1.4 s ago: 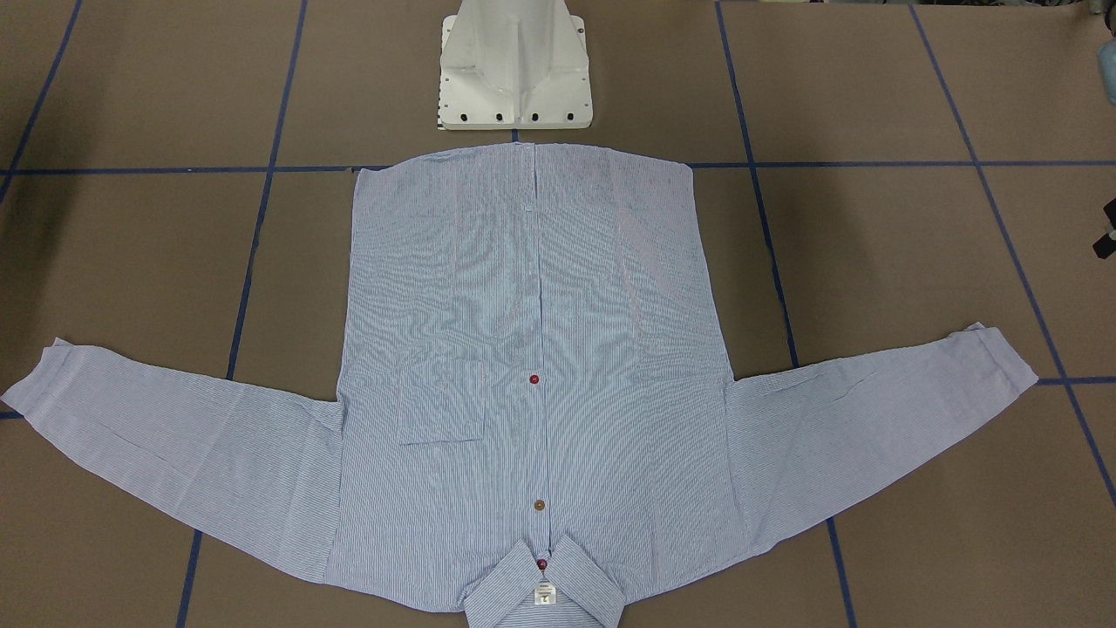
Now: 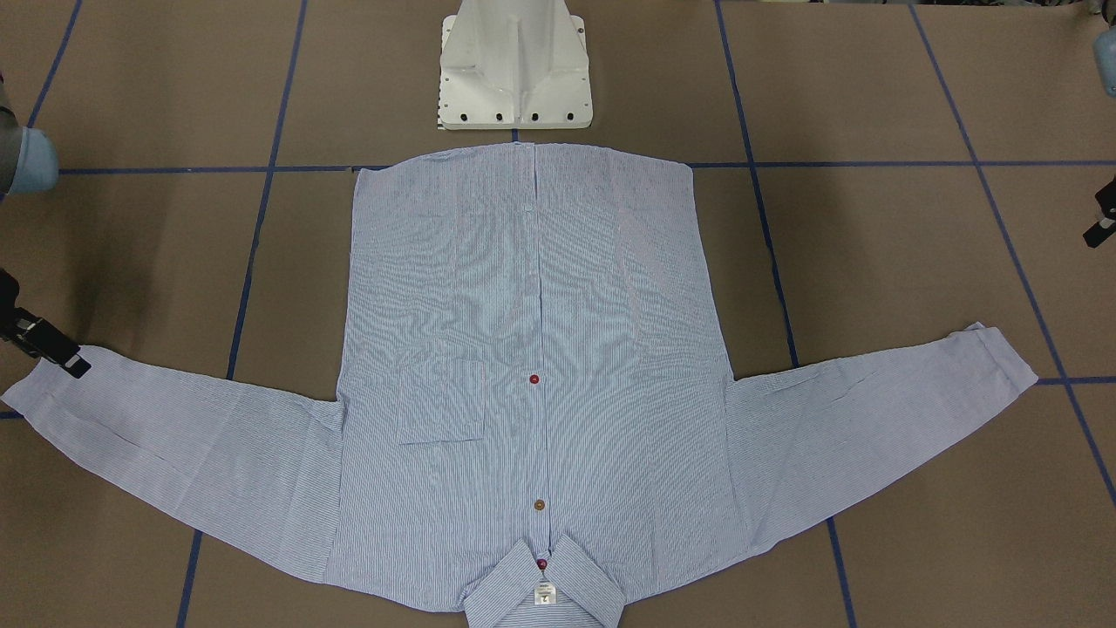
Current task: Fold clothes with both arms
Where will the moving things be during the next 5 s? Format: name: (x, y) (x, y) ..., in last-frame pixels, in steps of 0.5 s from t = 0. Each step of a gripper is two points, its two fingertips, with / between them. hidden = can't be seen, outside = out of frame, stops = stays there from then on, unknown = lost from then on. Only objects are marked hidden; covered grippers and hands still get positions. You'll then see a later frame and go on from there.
light blue striped shirt: (532, 399) (532, 399) (532, 399) (532, 399) (532, 399) (532, 399) (541, 399) (553, 399) (569, 394) (580, 391) (582, 390)
robot's right gripper: (83, 373)/(43, 355) (73, 363)/(43, 342) (68, 363)/(41, 342) (67, 364)/(42, 344) (66, 362)/(47, 347) (64, 351)/(64, 350) (96, 347)/(96, 347) (218, 396)/(218, 396) (436, 403)/(436, 403) (584, 401)/(583, 401) (622, 390)/(622, 389)

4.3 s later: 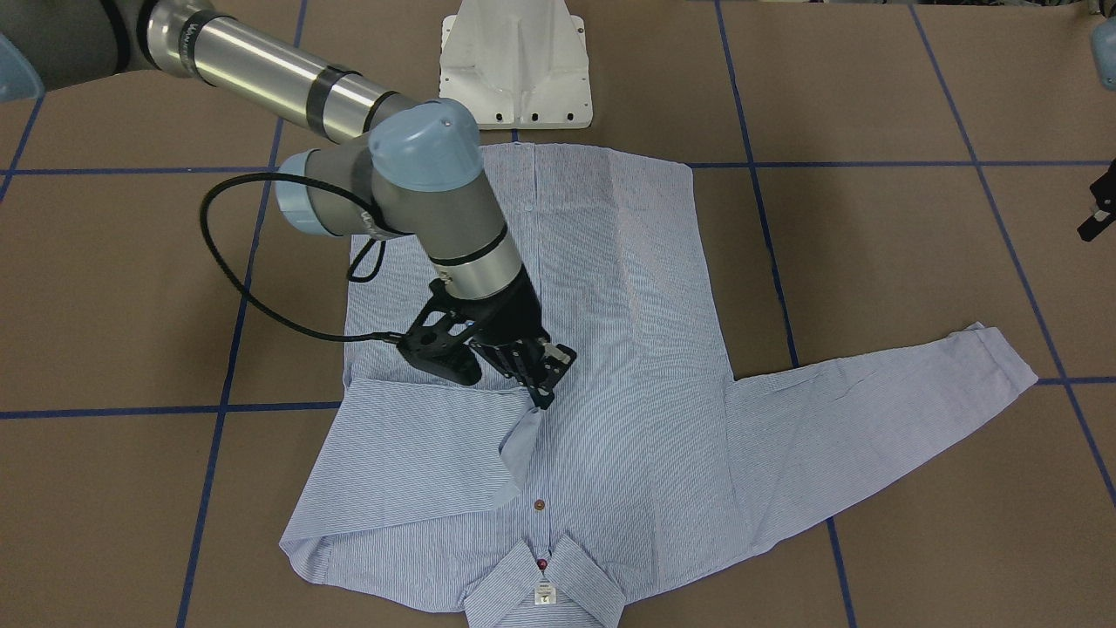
robot's left gripper: outside/(1085, 239) outside/(1085, 238) outside/(1085, 239) outside/(1084, 238) outside/(1080, 242) outside/(1071, 266) (1095, 296)/(1038, 291) (1034, 309)/(984, 312) (1024, 314)/(976, 317) stops
robot's right gripper: (542, 404)/(541, 404) (613, 392)/(612, 392) (635, 385)/(635, 385) (653, 382)/(646, 381) (698, 377)/(647, 368) (666, 393)/(600, 378) (533, 410)/(475, 392) (491, 404)/(434, 388) (488, 402)/(431, 386) (476, 387)/(420, 373) (473, 388)/(417, 374)

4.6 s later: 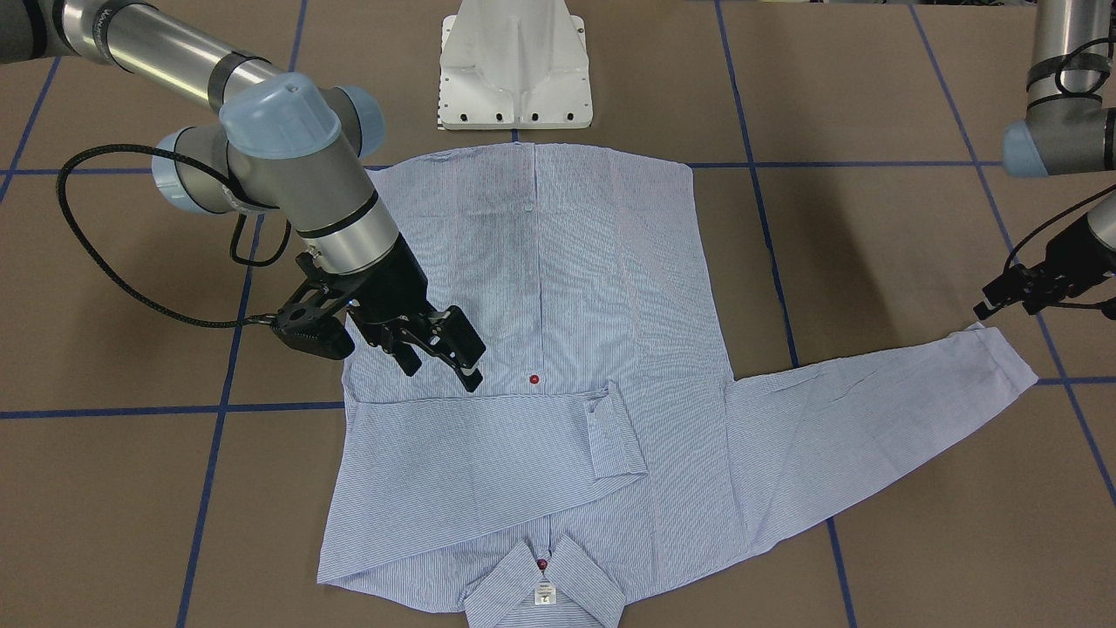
light blue striped shirt: (586, 389) (586, 389) (586, 389) (586, 389) (586, 389) (586, 389) (586, 389) (572, 388) (557, 387) (544, 385) (540, 385)
robot's left gripper: (1025, 312)/(978, 316) (1024, 314)/(981, 320) (1018, 322)/(976, 329) (1009, 324)/(970, 329) (1007, 325)/(971, 330) (998, 329)/(973, 334) (984, 333)/(984, 333) (962, 338)/(962, 337) (821, 364)/(821, 364) (583, 340)/(582, 340) (473, 340)/(473, 340)
robot's right gripper: (475, 387)/(418, 373) (472, 389)/(417, 374) (473, 389)/(417, 375) (475, 387)/(419, 373) (477, 386)/(420, 372) (477, 385)/(421, 371) (478, 384)/(422, 370) (475, 384)/(419, 370) (368, 401)/(313, 385) (238, 414)/(185, 396) (207, 402)/(157, 384)

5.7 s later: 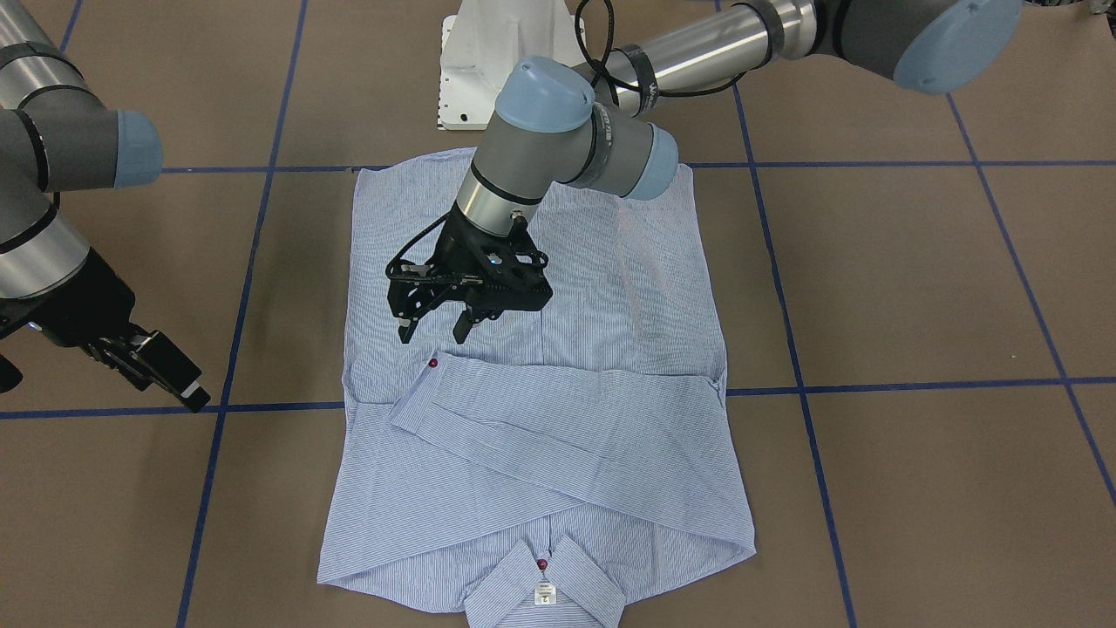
robot's left gripper: (453, 341)/(406, 339) (514, 298)/(450, 290) (598, 286)/(539, 273) (627, 299)/(569, 288) (628, 299)/(571, 289) (629, 300)/(572, 290) (629, 300)/(572, 290) (628, 299)/(572, 289) (642, 288)/(588, 284) (693, 195)/(649, 199) (699, 155)/(663, 162)
robot's right gripper: (203, 406)/(153, 386) (282, 365)/(234, 344) (377, 240)/(337, 214) (387, 180)/(353, 156) (378, 181)/(350, 158) (375, 178)/(360, 166) (371, 178)/(361, 170) stops

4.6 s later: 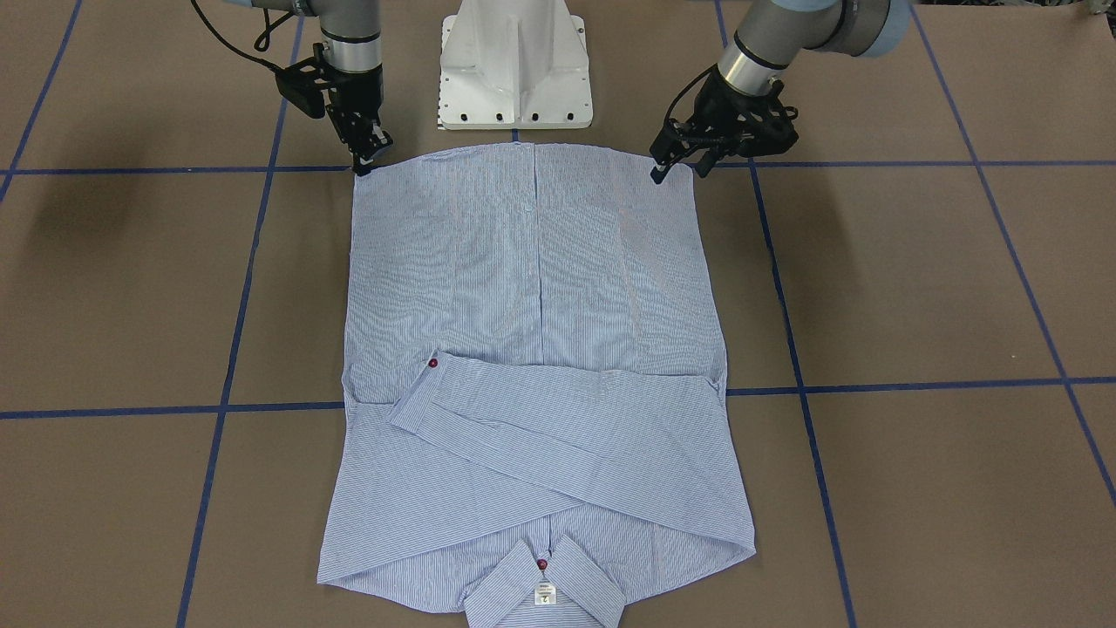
robot's left gripper: (697, 179)/(654, 184) (697, 155)/(664, 162) (695, 161)/(666, 169) (692, 165)/(668, 172) (687, 166)/(667, 172) (687, 167)/(669, 173) (688, 168)/(671, 173) (683, 171)/(678, 172) (672, 156)/(672, 156) (664, 96)/(664, 96) (671, 128)/(671, 128)
robot's right gripper: (364, 175)/(363, 175) (364, 175)/(364, 175) (364, 177)/(364, 176) (365, 177)/(365, 177) (366, 176)/(365, 176) (366, 176)/(366, 176) (367, 175)/(367, 175) (368, 175)/(367, 175) (370, 167)/(370, 167) (350, 143)/(350, 142) (353, 177)/(353, 177)

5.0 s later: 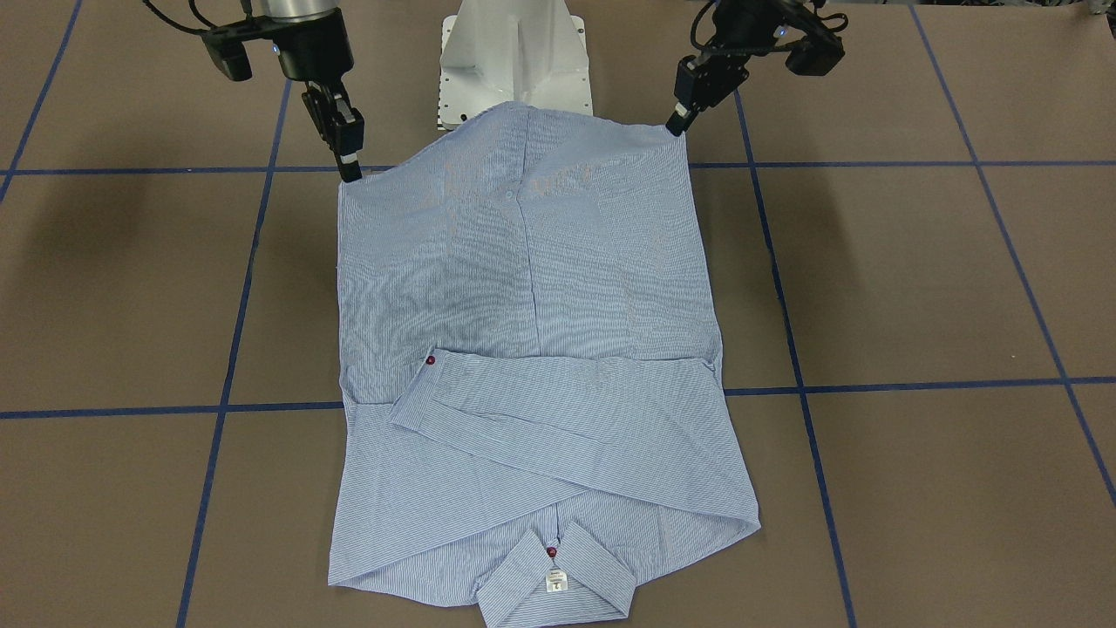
light blue striped shirt: (535, 370) (538, 406) (540, 441) (541, 455) stops
robot's left gripper: (672, 134)/(672, 134) (718, 227)/(718, 227) (743, 331)/(743, 331) (752, 428)/(752, 429) (765, 508)/(765, 508) (808, 518)/(776, 541) (811, 499)/(766, 526) (815, 459)/(771, 479) stops
robot's right gripper: (352, 182)/(352, 182) (320, 270)/(320, 269) (306, 373)/(306, 372) (329, 469)/(329, 469) (335, 517)/(335, 517) (330, 539)/(325, 529) (320, 558)/(311, 536) (349, 464)/(334, 440) (348, 362)/(329, 338) (353, 357)/(336, 335) (348, 349)/(348, 348)

